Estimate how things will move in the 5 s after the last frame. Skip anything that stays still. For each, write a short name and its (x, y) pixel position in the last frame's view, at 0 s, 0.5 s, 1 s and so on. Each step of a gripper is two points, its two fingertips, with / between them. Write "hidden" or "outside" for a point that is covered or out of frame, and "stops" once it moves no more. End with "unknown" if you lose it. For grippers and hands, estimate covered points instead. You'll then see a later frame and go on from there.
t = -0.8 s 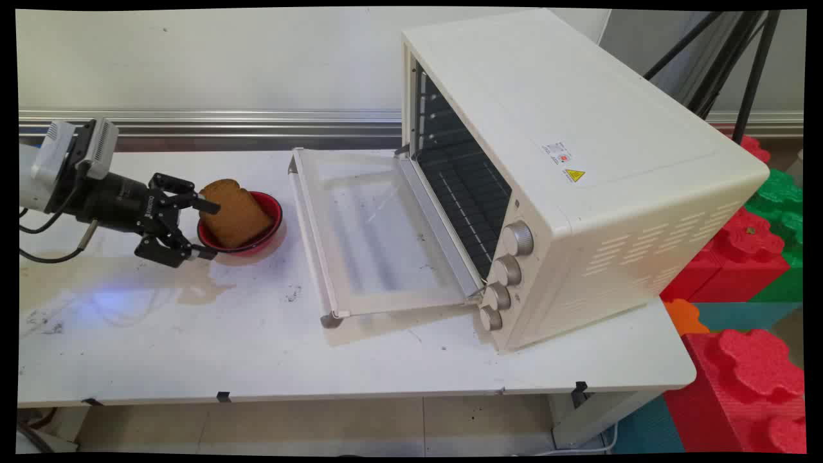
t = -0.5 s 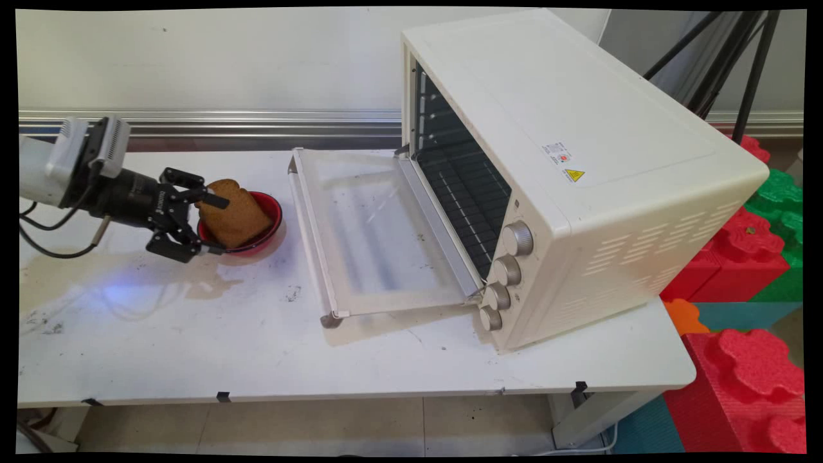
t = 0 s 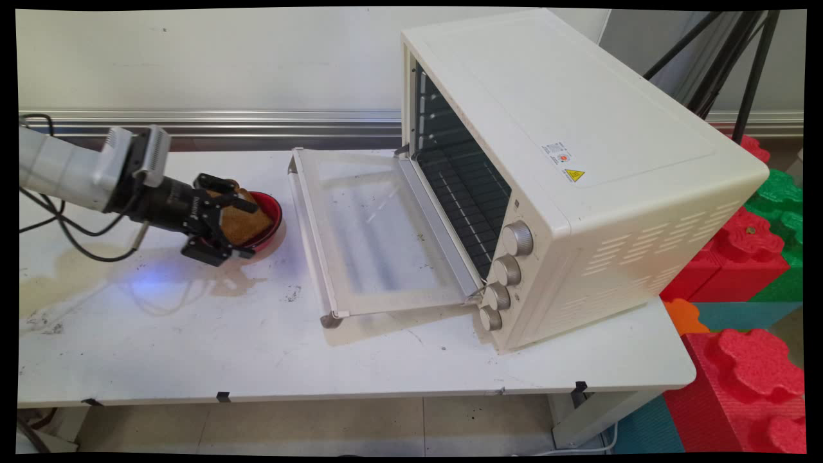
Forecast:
glass oven door with handle: (378, 229) (378, 229) (378, 229) (378, 229) (378, 229) (378, 228) (378, 225) (380, 219) (381, 213) (389, 203) (405, 189)
black robot gripper: (257, 208)/(252, 255) (274, 217)/(271, 262) (290, 227)/(290, 270) (299, 236)/(299, 269) (302, 247)/(302, 262) (306, 246)/(305, 253) (311, 233)/(309, 240) (320, 221)/(319, 227) (330, 208)/(329, 214) (346, 190)/(345, 197) (372, 167)/(370, 174)

